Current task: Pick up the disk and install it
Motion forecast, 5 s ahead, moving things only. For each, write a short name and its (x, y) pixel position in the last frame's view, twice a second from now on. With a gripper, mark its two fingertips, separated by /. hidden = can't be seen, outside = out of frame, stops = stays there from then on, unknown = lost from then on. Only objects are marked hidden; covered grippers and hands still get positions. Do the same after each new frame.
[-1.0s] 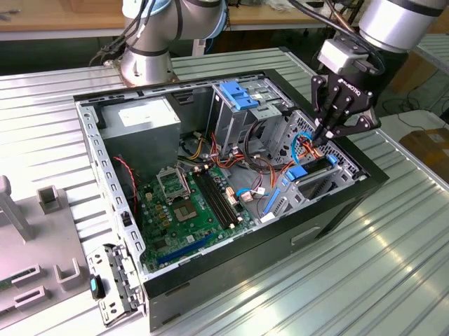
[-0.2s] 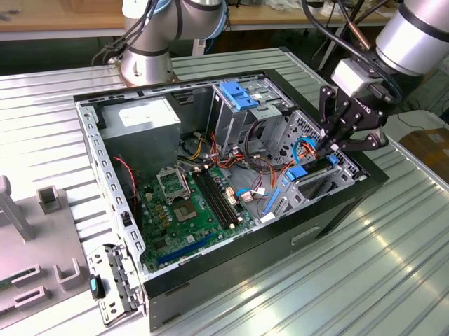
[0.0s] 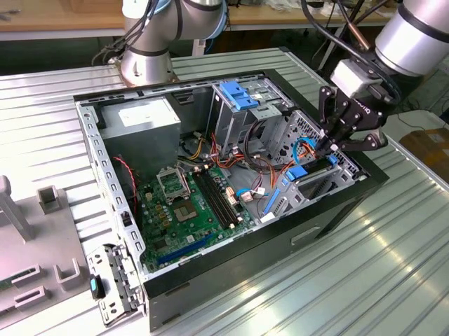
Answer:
gripper: (322, 148)/(324, 151) (321, 149)/(323, 152) (318, 151)/(320, 154) (317, 152)/(319, 155) (317, 153)/(319, 156) (317, 155)/(319, 157) stops

